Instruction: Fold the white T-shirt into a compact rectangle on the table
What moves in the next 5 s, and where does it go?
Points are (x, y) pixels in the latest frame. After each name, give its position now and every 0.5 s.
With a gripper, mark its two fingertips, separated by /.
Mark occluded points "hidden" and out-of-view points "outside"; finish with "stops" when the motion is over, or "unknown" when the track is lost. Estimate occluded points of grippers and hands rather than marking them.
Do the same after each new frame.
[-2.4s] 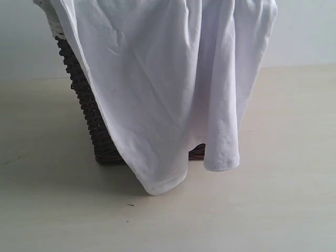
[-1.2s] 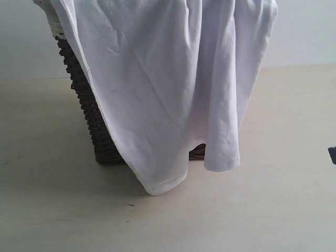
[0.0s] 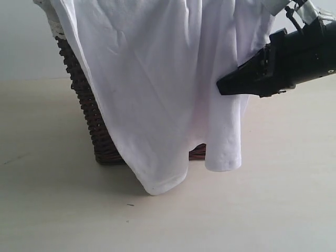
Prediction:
white T-shirt with red lettering: (168, 74) hidden hidden hidden (223, 105) (218, 118) (218, 120) (191, 117) (134, 121) (181, 144) (234, 165)
dark brown wicker basket: (159, 78) (159, 79) (159, 80) (160, 78) (160, 77) (160, 73) (161, 69) stops
robot's right gripper: (221, 88)/(227, 82) (224, 25)/(225, 25) outside outside outside (220, 24)/(220, 23) (215, 0)/outside outside outside (226, 15)/(226, 14) (321, 83)/(327, 69)

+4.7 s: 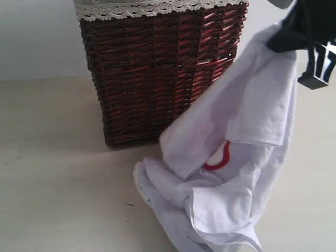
white T-shirt with red lettering: (228, 157) (238, 169) (247, 181) (247, 181) (247, 181) (248, 181) (250, 180) stops
robot's right gripper: (280, 45)/(280, 44) outside (325, 81)/outside (296, 158)/(305, 132) (293, 172)/(300, 149) (304, 159)/(304, 159) outside outside outside (259, 180)/(259, 179) (263, 220)/(263, 211)

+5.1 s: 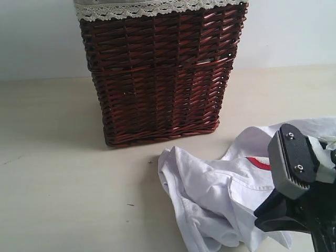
white T-shirt with red lettering: (251, 182) (251, 182) (251, 182) (249, 186) (246, 193) (243, 197) (242, 201) stops
robot's right gripper: (261, 228)/(260, 219) (254, 218)/(257, 198) (259, 230)/(262, 202) (258, 239)/(257, 237) (284, 243)/(283, 241) (251, 131)/(251, 130) (250, 167)/(250, 166) outside/(293, 221) (265, 192)/(268, 158) (242, 215)/(246, 190) outside

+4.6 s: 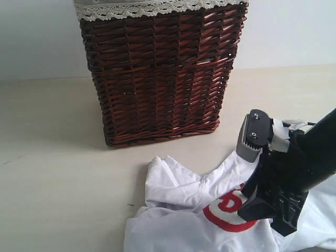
white T-shirt with red lettering: (242, 202) (242, 202) (242, 202) (241, 206) (241, 210) stops
robot's right gripper: (242, 219)/(246, 196) outside (243, 203)/(258, 185) (241, 208)/(242, 207) (263, 247)/(265, 243) (258, 185)/(270, 165) (272, 169)/(285, 154) (269, 159)/(270, 158) (275, 137)/(275, 137) (261, 177)/(268, 163) (268, 154)/(269, 153)

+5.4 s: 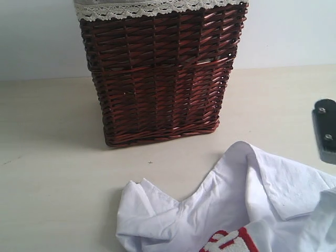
robot's right gripper: outside outside outside outside (296, 233)/(291, 205) (292, 220)/(290, 207) (291, 210)/(290, 209) (291, 227)/(290, 212) (292, 231)/(291, 219) (292, 237)/(292, 217) (289, 216)/(290, 199)

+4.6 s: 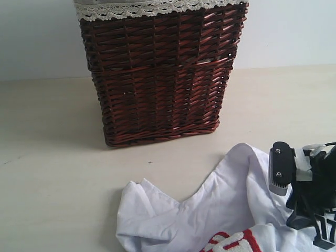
white T-shirt with red lettering: (240, 212) (240, 211) (241, 210) (244, 206) (246, 203) (247, 202) (243, 198) (242, 195) (242, 194) (243, 194) (249, 192)
robot's right gripper: (291, 229)/(291, 210) (290, 210)/(290, 203) (293, 149)/(293, 148) (302, 97)/(304, 95) (303, 92)/(317, 83) (221, 180)/(221, 180) (209, 181)/(209, 181) (188, 139)/(188, 138) (310, 175)/(310, 175) outside outside

